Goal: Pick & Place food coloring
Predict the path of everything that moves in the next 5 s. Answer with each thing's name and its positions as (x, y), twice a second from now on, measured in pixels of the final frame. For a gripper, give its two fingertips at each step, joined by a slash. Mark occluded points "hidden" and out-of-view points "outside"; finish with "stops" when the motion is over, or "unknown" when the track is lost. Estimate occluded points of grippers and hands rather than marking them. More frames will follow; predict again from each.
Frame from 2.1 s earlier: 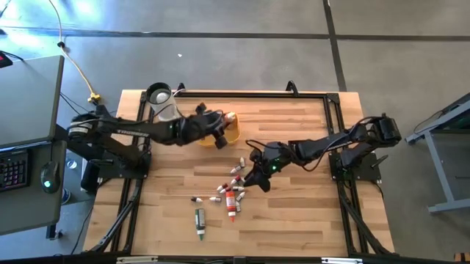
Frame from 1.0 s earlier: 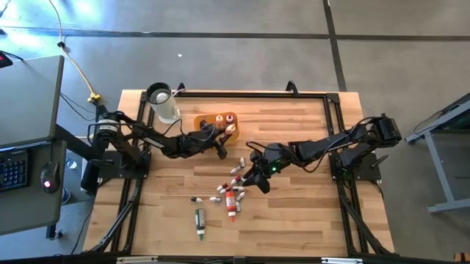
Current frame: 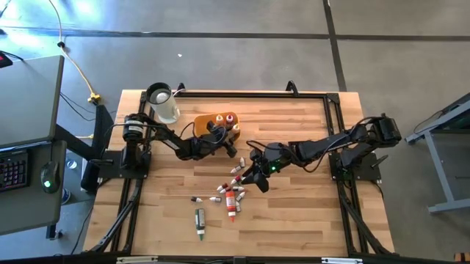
robot's left gripper: (234, 128)/(239, 134) (234, 127)/(239, 133) (231, 127)/(236, 135) (223, 136)/(226, 146) (221, 155)/(220, 165) stops

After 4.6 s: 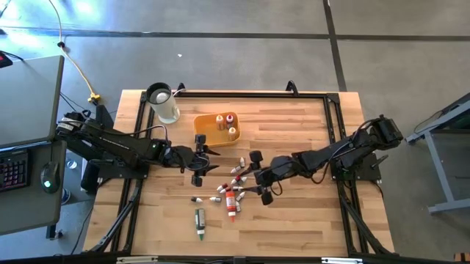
green food coloring bottle: (200, 223) (200, 223) (200, 223) (200, 223) (200, 223) (200, 223) hidden hidden (211, 222) (219, 202) (226, 183)
robot's left gripper: (220, 155)/(219, 165) (221, 157)/(220, 167) (223, 160)/(222, 170) (217, 178)/(213, 187) (200, 189)/(194, 197) (198, 215)/(190, 222) (205, 224)/(196, 229) (206, 219)/(198, 224) (209, 214)/(203, 220) (218, 202)/(215, 207) (222, 171)/(221, 177)
robot's right gripper: (240, 189)/(237, 178) (241, 191)/(237, 179) (240, 190)/(237, 179) (241, 190)/(237, 179) (241, 190)/(238, 179) (242, 191)/(239, 179) (241, 188)/(238, 177) (240, 185)/(237, 174) (240, 185)/(237, 174) (239, 183)/(237, 171) (239, 176)/(238, 165)

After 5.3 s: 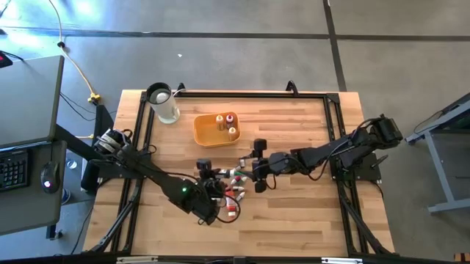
green food coloring bottle: (229, 174) (214, 158) (198, 143) (195, 134) (210, 135) (225, 137) (230, 136) (229, 134) (230, 134) stops
robot's left gripper: (221, 168)/(221, 174) (211, 158)/(213, 163) (195, 136)/(199, 140) (188, 130)/(192, 134) (222, 147)/(225, 152) (226, 125)/(228, 131) (230, 134)/(231, 140) (230, 132)/(231, 139) (231, 131)/(232, 138) (235, 134)/(235, 140) (235, 133)/(236, 139)
robot's right gripper: (239, 172)/(239, 160) (244, 157)/(246, 147) (244, 158)/(246, 148) (239, 151)/(241, 141) (240, 139)/(245, 129) (247, 132)/(254, 123) (234, 136)/(238, 125) (234, 140)/(235, 128) (235, 138)/(235, 131) stops

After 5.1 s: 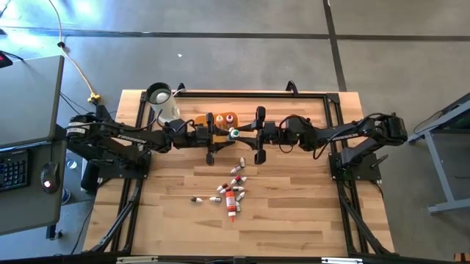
green food coloring bottle: (233, 136) (231, 138) (229, 140) (219, 139) (220, 132) stops
robot's left gripper: (235, 133)/(236, 139) (234, 130)/(236, 141) (223, 116)/(227, 128) (212, 115)/(215, 128) (213, 119)/(216, 131) (213, 120)/(216, 133) (210, 122)/(213, 134) (212, 124)/(215, 130) (215, 131)/(216, 132) (212, 129)/(212, 129) (212, 130)/(212, 130)
robot's right gripper: (234, 139)/(234, 132) (234, 139)/(234, 132) (230, 138)/(232, 133) (217, 139)/(218, 134) (215, 129)/(218, 124) (218, 127)/(221, 122) (219, 126)/(223, 121) (219, 127)/(222, 122) stops

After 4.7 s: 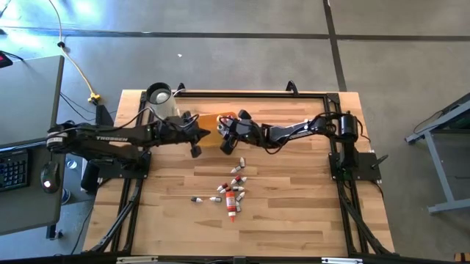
robot's left gripper: (210, 132)/(210, 132) (216, 131)/(216, 131) (221, 130)/(221, 130) (220, 126)/(220, 126) (221, 127)/(221, 127) (219, 134)/(219, 134) (218, 132)/(219, 137) (218, 136)/(220, 141) (221, 137)/(222, 141) stops
robot's right gripper: (219, 130)/(222, 125) (219, 131)/(221, 126) (221, 131)/(224, 126) (222, 133)/(224, 127) (223, 131)/(227, 123) (230, 139)/(232, 130) (237, 140)/(239, 131) (241, 134)/(243, 125) stops

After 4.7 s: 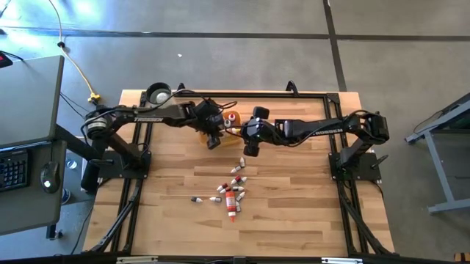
robot's left gripper: (221, 132)/(222, 135) (220, 131)/(220, 135) (225, 134)/(224, 139) (226, 132)/(226, 136) (226, 132)/(226, 136) (226, 132)/(226, 136) (223, 120)/(224, 129) (218, 109)/(222, 118) (213, 113)/(217, 122) stops
robot's right gripper: (242, 133)/(244, 124) (244, 134)/(245, 124) (242, 137)/(243, 127) (238, 140)/(239, 130) (237, 138)/(238, 128) (238, 136)/(238, 130) (244, 134)/(246, 128) (242, 127)/(242, 122) (243, 126)/(242, 121) (246, 128)/(245, 121) (247, 123)/(246, 114)

